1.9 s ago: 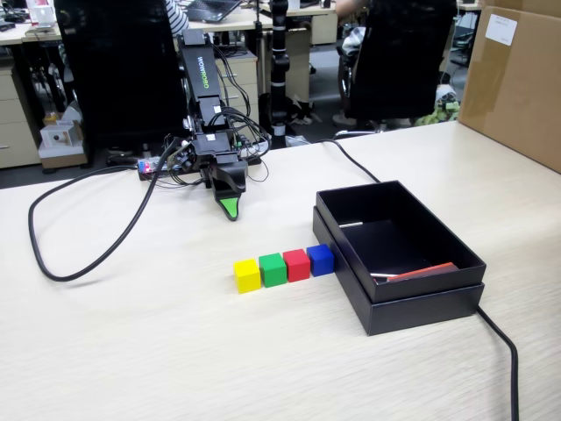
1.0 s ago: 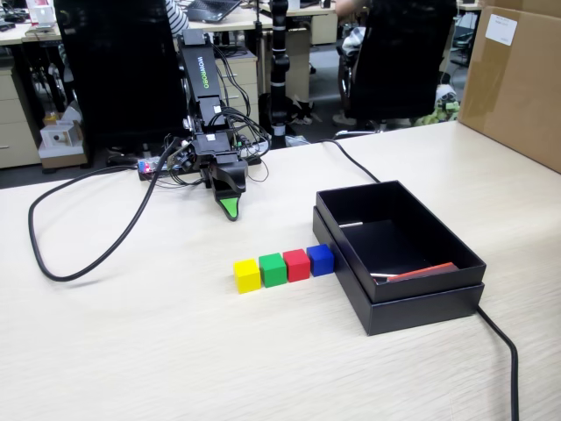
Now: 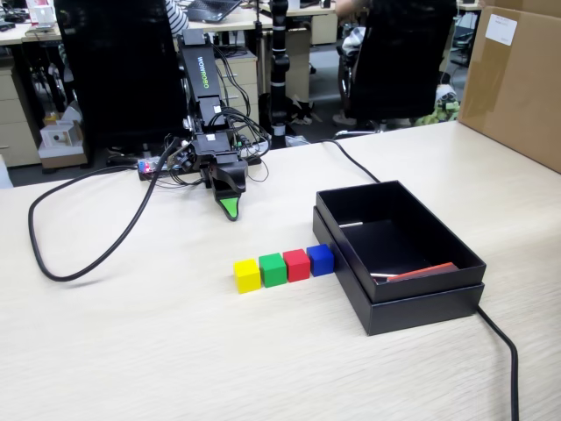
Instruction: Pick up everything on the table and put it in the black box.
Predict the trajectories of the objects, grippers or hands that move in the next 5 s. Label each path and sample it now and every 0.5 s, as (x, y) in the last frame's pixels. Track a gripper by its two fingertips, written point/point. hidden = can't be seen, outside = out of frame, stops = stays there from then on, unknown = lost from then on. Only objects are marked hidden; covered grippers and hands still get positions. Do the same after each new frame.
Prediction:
yellow cube: (247, 275) (247, 275) (247, 275) (247, 275) (247, 275) (247, 274) (249, 250) (332, 204) (383, 213) (381, 243) (381, 244)
black robot gripper: (234, 219)/(238, 196) (232, 213)/(238, 200) (229, 210)/(236, 208) (229, 220)/(235, 227) (236, 251)/(241, 268) (241, 272)/(243, 292) (243, 252)/(243, 266) (321, 210)/(336, 217) (371, 218)/(394, 224) (363, 219)/(390, 221) (315, 195)/(345, 193)

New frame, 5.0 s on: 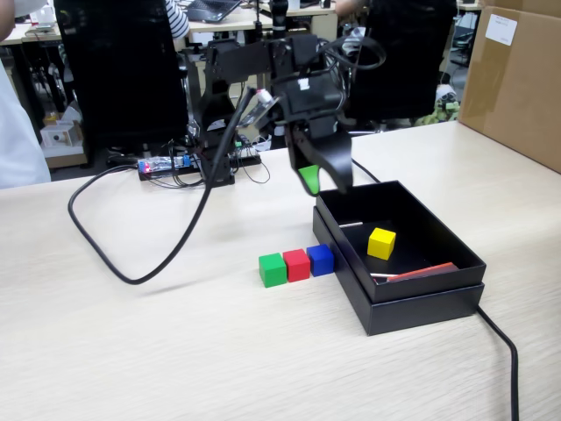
green cube: (273, 269) (273, 269) (273, 269) (272, 260) (316, 231) (382, 210) (377, 243) (376, 255) stops
black robot gripper: (315, 195)/(345, 193) (262, 243)/(278, 264) (266, 266)/(279, 290) (267, 261)/(275, 278) (310, 235)/(325, 244) (371, 215)/(399, 221) (367, 245)/(390, 254) (365, 243)/(399, 246) (317, 217)/(350, 221) (282, 234)/(306, 251) (284, 262)/(302, 287)

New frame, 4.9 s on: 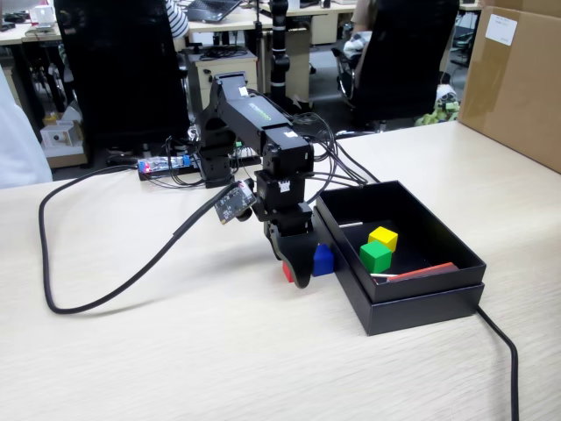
red cube: (296, 265) (296, 265) (292, 258) (330, 238) (383, 218) (382, 223) stops
blue cube: (320, 261) (320, 261) (320, 261) (320, 261) (320, 261) (320, 261) (320, 261) (320, 261) (320, 258) (318, 248) (316, 237)
black robot gripper: (283, 261)/(302, 288) (289, 262)/(305, 285) (287, 259)/(298, 276) (323, 241)/(337, 252) (372, 221)/(394, 229) (370, 224)/(408, 230) (333, 184)/(365, 177) (313, 207)/(341, 214) (302, 240)/(326, 264) (302, 239)/(319, 257) (302, 237)/(311, 250)

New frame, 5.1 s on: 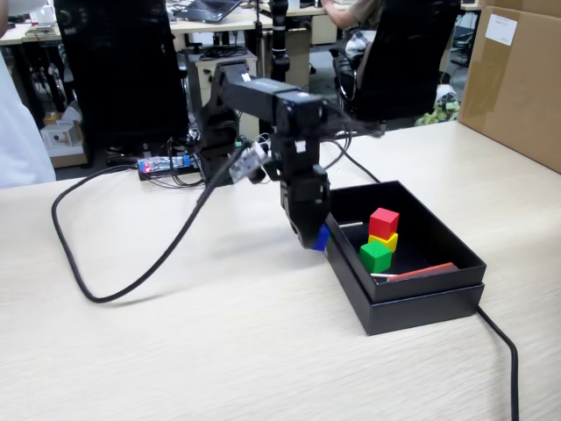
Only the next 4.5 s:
blue cube: (316, 235) (342, 233) (368, 231) (376, 241) stops
black robot gripper: (302, 237)/(309, 248) (328, 236)/(339, 247) (353, 236)/(368, 245) (357, 233)/(389, 239) (338, 186)/(369, 173) (269, 192)/(283, 181) (237, 209)/(242, 193) (234, 219)/(238, 197) stops

